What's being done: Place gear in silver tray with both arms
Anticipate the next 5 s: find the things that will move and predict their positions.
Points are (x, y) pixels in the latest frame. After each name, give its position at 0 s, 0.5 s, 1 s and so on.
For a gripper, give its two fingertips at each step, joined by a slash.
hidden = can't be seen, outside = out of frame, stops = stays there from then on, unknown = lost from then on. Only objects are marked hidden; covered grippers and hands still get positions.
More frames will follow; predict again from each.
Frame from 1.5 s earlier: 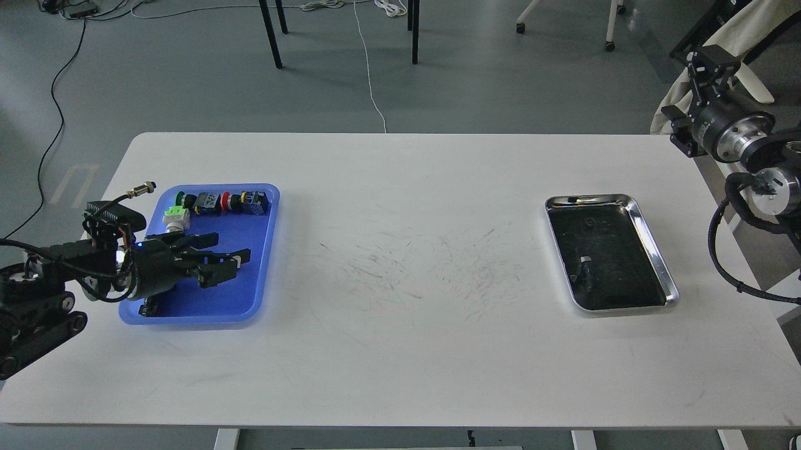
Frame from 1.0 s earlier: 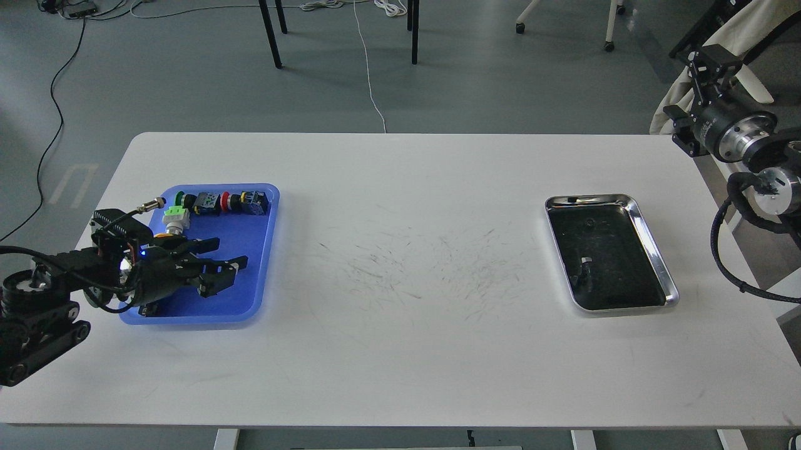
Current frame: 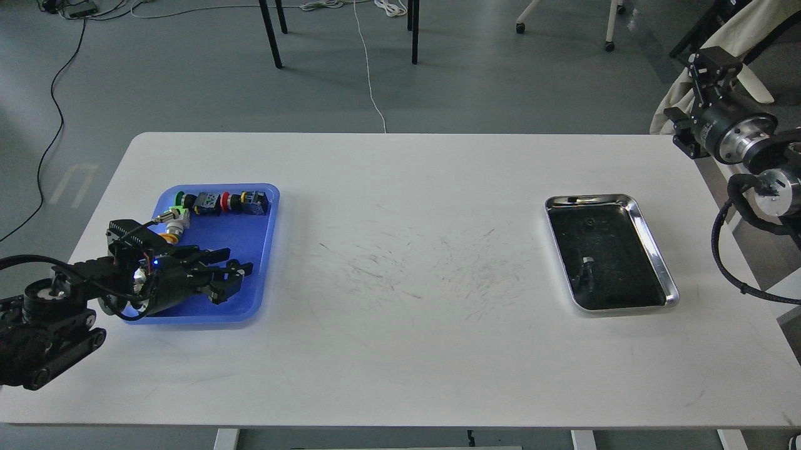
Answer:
robot's left gripper: (253, 267)/(233, 254) (243, 268)/(236, 264) (222, 267)/(220, 265) (190, 221)/(187, 219) (278, 189)/(275, 188) (411, 214)/(409, 213) (482, 251)/(482, 251) (456, 249)/(455, 248) (466, 276)/(465, 275) (472, 282)/(468, 278) (479, 289)/(467, 278)
robot's right gripper: (687, 58)/(673, 107) (685, 59)/(671, 108) (687, 58)/(673, 108) (685, 60)/(671, 109) (683, 62)/(670, 111) (680, 66)/(668, 115) (685, 68)/(674, 117) (681, 71)/(670, 120) stops

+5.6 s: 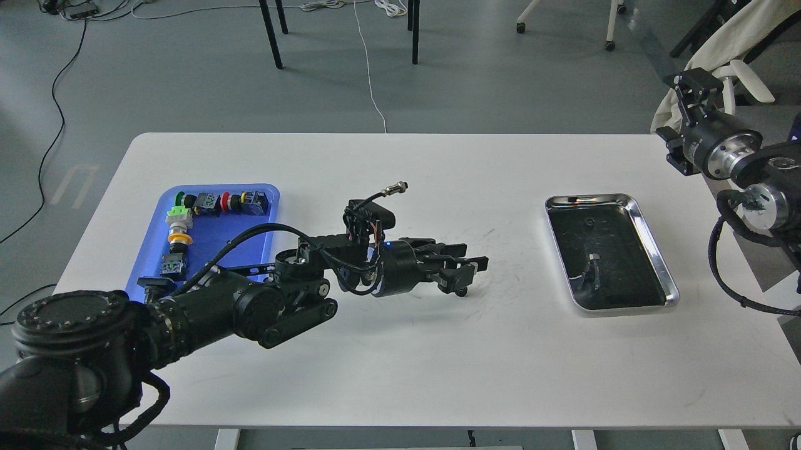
robot's left gripper: (487, 268)/(466, 256) (432, 89)/(402, 98) (273, 25)/(252, 54) (154, 40)/(154, 85) (60, 43)/(89, 95) (36, 61)/(70, 111) (36, 68)/(70, 118) stops
robot's right gripper: (672, 80)/(664, 127) (641, 63)/(641, 110) (573, 56)/(594, 91) (490, 84)/(532, 93) (444, 177)/(479, 150) (432, 276)/(452, 242) (462, 301)/(475, 272) (460, 305)/(474, 276) (455, 304)/(465, 283) (463, 295)/(466, 288) (468, 280)/(468, 279)

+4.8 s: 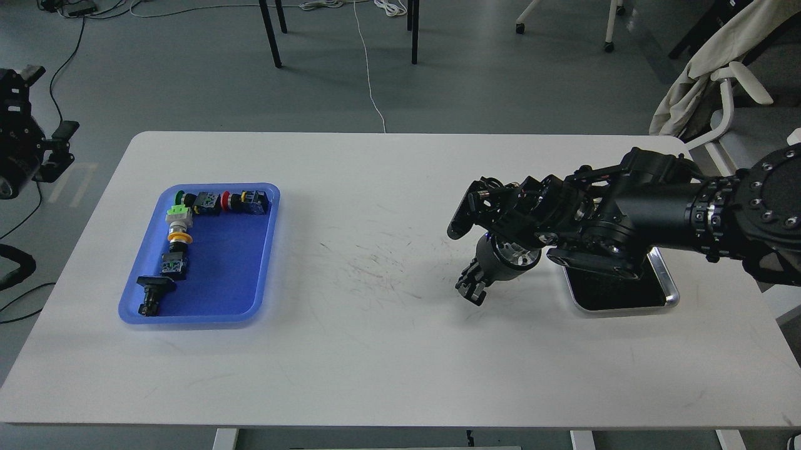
robot's left gripper: (38, 70)/(72, 120) (37, 70)/(71, 120) (40, 71)/(73, 121) (41, 80)/(74, 130) (47, 84)/(79, 133) (47, 85)/(79, 134) (47, 88)/(78, 136) (41, 91)/(73, 140) (29, 87)/(63, 136) (19, 75)/(67, 122) (63, 85)/(109, 131)
robot's right gripper: (467, 285)/(467, 284) (504, 223)/(505, 222) (604, 250)/(604, 249) (618, 265)/(619, 265) (622, 263)/(624, 262) (618, 262)/(626, 253) (608, 264)/(626, 247) (560, 199)/(590, 180) (580, 47)/(610, 63) (610, 44)/(620, 86) (587, 65)/(575, 115)

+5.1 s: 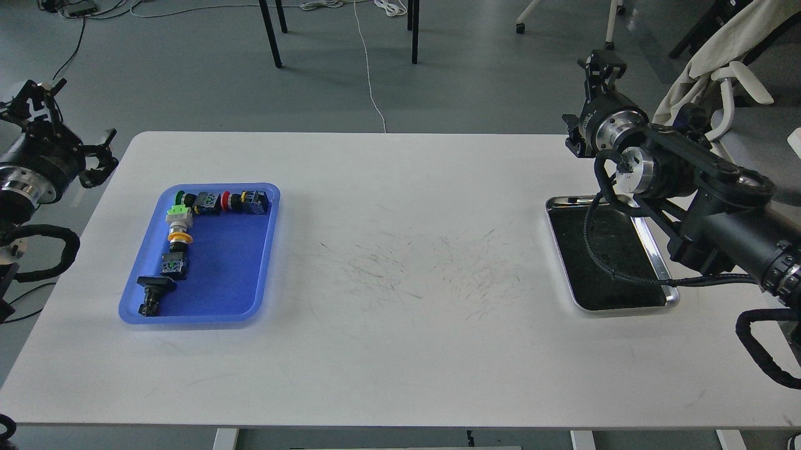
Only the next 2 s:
robot's left gripper: (63, 84)/(111, 129) (83, 74)/(130, 119) (130, 74)/(168, 123) (172, 72)/(205, 121) (161, 68)/(196, 117)
robot's right gripper: (586, 62)/(571, 113) (547, 57)/(526, 109) (538, 59)/(519, 114) (558, 49)/(535, 103) (566, 41)/(541, 95)

